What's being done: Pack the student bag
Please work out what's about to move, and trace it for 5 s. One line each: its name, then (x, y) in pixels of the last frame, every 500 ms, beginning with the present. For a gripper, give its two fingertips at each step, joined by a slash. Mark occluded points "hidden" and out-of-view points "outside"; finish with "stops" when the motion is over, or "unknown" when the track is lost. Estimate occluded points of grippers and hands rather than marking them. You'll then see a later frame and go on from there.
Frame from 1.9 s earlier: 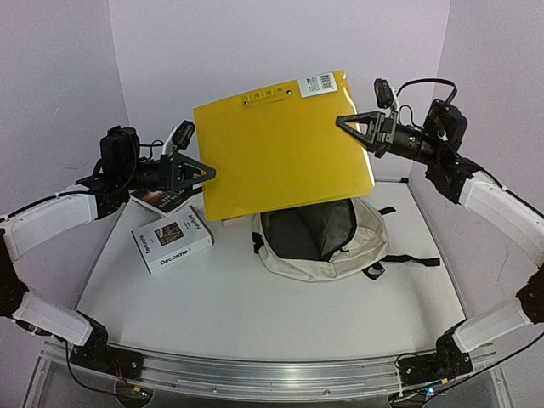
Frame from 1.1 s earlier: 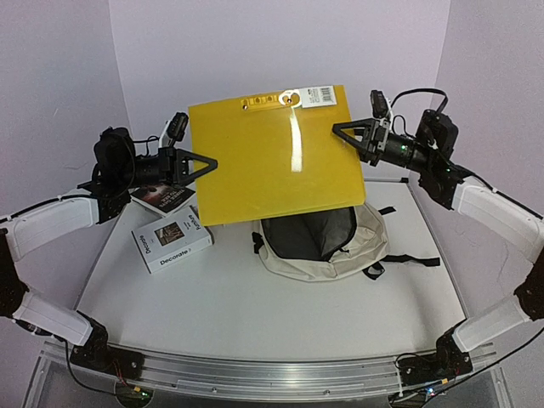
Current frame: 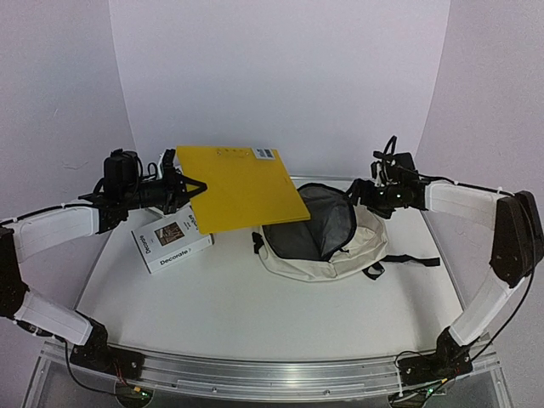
yellow folder: (240, 188) (241, 198) (249, 212) (262, 218) (272, 227) (286, 222) (300, 221) (309, 225) (309, 230) (310, 230) (317, 227)
cream backpack: (321, 235) (321, 235) (331, 231) (334, 230) (335, 231) (335, 230) (333, 230) stops
robot's left gripper: (205, 187)/(205, 187) (207, 195)/(207, 194) (215, 205)/(215, 205) (227, 212)/(227, 212) (239, 225)/(239, 225) (250, 218)/(250, 218) (269, 218)/(269, 218) (284, 223)/(284, 223) (266, 235)/(279, 225) (268, 239)/(276, 234) (283, 233)/(283, 232)
robot's right gripper: (345, 197)/(368, 207) (346, 215)/(348, 216) (345, 188)/(346, 188) (345, 183)/(346, 183) (342, 183)/(343, 183) (338, 180)/(339, 180) (335, 179)/(335, 180) (331, 179)/(332, 179) (331, 181)/(332, 181) (331, 182)/(331, 182) (316, 188)/(316, 188)

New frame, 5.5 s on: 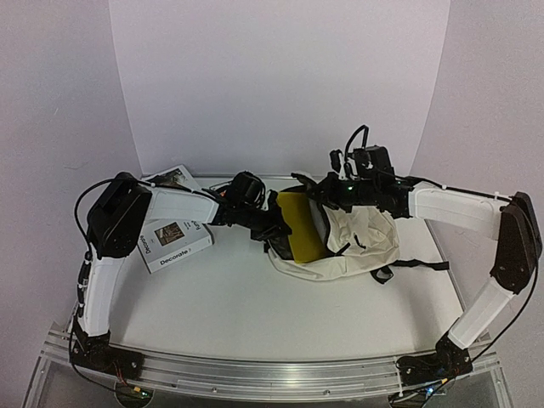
yellow folder: (324, 224) (318, 229) (313, 232) (313, 231) (315, 218) (314, 215) (307, 223) (311, 232) (312, 240) stops
cream backpack: (332, 233) (325, 234) (322, 235) (322, 235) (324, 221) (320, 219) (315, 229) (317, 234) (322, 238) stops
robot's left gripper: (290, 233)/(291, 233) (270, 228)/(287, 223) (244, 222)/(261, 216) (256, 240)/(257, 240) (267, 202)/(267, 202) (262, 199)/(262, 199) (262, 205)/(262, 205) (244, 228)/(244, 228) (245, 232)/(258, 230) (276, 252)/(291, 261) (273, 261)/(286, 275)
robot's right gripper: (307, 194)/(308, 194) (311, 189)/(312, 189) (311, 191)/(312, 191) (311, 191)/(312, 191) (336, 172)/(336, 172) (345, 170)/(345, 170) (323, 185)/(323, 185) (351, 184)/(351, 184) (341, 192)/(342, 192) (339, 191)/(340, 191) (342, 187)/(342, 187)

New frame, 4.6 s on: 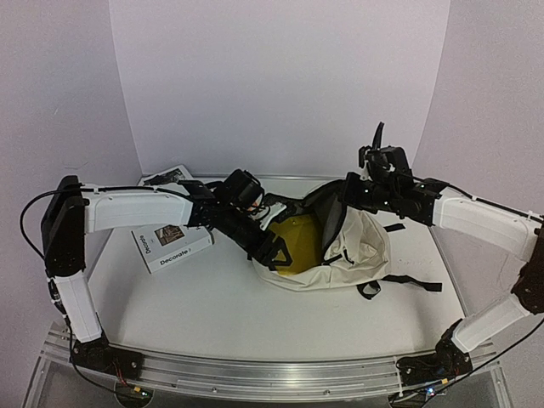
yellow folder: (313, 242) (313, 242) (316, 242) (326, 239) (327, 242) (308, 241) (308, 246) stops
cream backpack: (323, 240) (323, 238) (326, 239) (332, 235) (331, 234) (321, 237) (318, 249) stops
robot's left gripper: (276, 254)/(290, 264) (272, 260)/(285, 275) (273, 275)/(275, 279) (290, 263)/(290, 264) (302, 254)/(302, 254) (263, 262)/(264, 262) (257, 254)/(272, 259) (216, 204)/(237, 198) (160, 203)/(176, 185) (150, 217)/(161, 198) (154, 214)/(160, 204)
robot's right gripper: (339, 190)/(340, 190) (342, 186)/(342, 186) (344, 186)/(344, 186) (361, 174)/(361, 175) (353, 175)/(354, 176) (360, 185)/(361, 185) (361, 217)/(363, 218) (345, 212)/(372, 226) (344, 194)/(370, 206) (344, 190)/(370, 202) (346, 188)/(372, 201)

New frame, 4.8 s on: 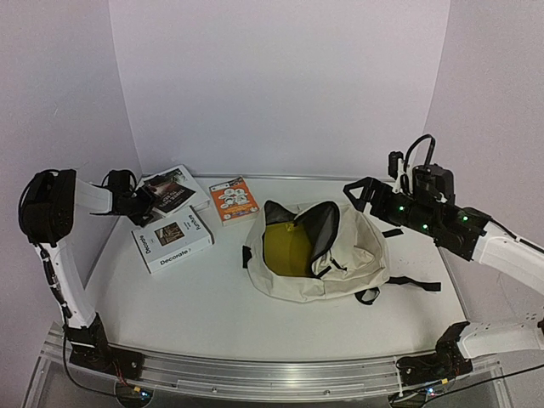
dark 'Three Days to See' book: (164, 194) (162, 189) (160, 184) (175, 180) (211, 184) (243, 199) (272, 221) (292, 240) (308, 238) (324, 237) (327, 237)
robot's left gripper: (152, 215)/(161, 199) (157, 208)/(158, 205) (151, 197)/(152, 195) (148, 178)/(149, 177) (193, 182)/(194, 181) (217, 194)/(218, 193) (246, 214)/(247, 213) (265, 242)/(266, 240) (275, 228)/(276, 227) (301, 238)/(302, 237) (308, 246)/(314, 242)
robot's right gripper: (346, 188)/(371, 201) (346, 188)/(372, 201) (345, 189)/(371, 201) (330, 198)/(361, 202) (305, 209)/(331, 205) (311, 206)/(312, 206) (329, 185)/(330, 186) (325, 186)/(326, 186) (321, 189)/(322, 189) stops

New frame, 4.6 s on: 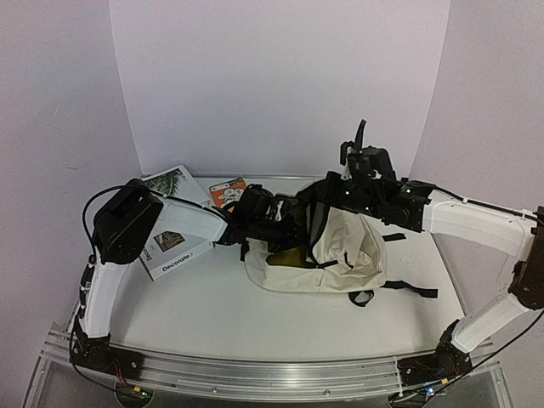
white 'Decorate Furniture' book: (172, 244) (172, 244) (172, 244) (172, 244) (172, 244) (175, 240) (181, 233) (188, 225) (194, 218) (200, 210) (206, 203)
robot's left gripper: (308, 241)/(309, 240) (305, 249)/(316, 243) (260, 209)/(277, 202) (162, 216)/(183, 201) (123, 245)/(137, 222) (133, 251)/(138, 235) (137, 250)/(140, 243) (137, 240)/(137, 239) (133, 219)/(133, 219) (135, 205)/(135, 205) (153, 185)/(153, 185)
robot's right gripper: (319, 187)/(319, 187) (318, 187)/(319, 187) (319, 187)/(320, 187) (319, 187)/(320, 187) (320, 187)/(320, 188) (320, 187)/(320, 188) (320, 188)/(321, 188) (325, 200)/(325, 200) (329, 214)/(342, 219) (306, 191)/(337, 201) (261, 197)/(282, 204)

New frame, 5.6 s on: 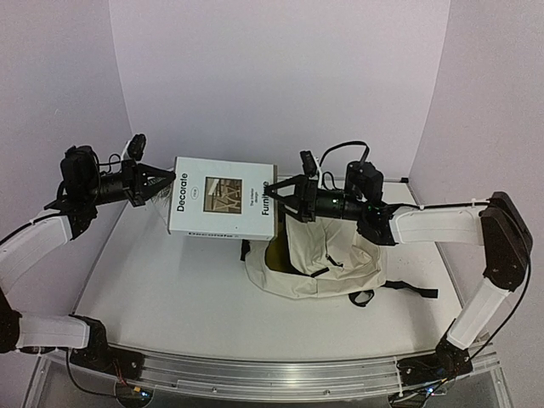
white 'Decorate Furniture' book: (224, 199) (239, 200) (243, 202) (246, 201) (248, 199) (249, 197) (250, 198) (250, 204) (251, 205) (250, 202) (220, 173)
robot's left gripper: (174, 175)/(174, 175) (190, 175)/(190, 175) (195, 179)/(195, 174) (186, 191)/(194, 178) (198, 188)/(195, 174) (200, 181)/(190, 170) (201, 193)/(197, 180) (214, 197)/(211, 187) (217, 196)/(216, 190) (216, 194)/(216, 187) (167, 166)/(169, 157)
robot's right gripper: (267, 190)/(274, 203) (267, 191)/(268, 202) (272, 194)/(271, 200) (276, 193)/(274, 199) (278, 190)/(275, 196) (278, 190)/(276, 196) (279, 190)/(276, 196) (278, 192)/(276, 198) (277, 195)/(276, 202) (281, 188)/(288, 199) (294, 178)/(322, 183)

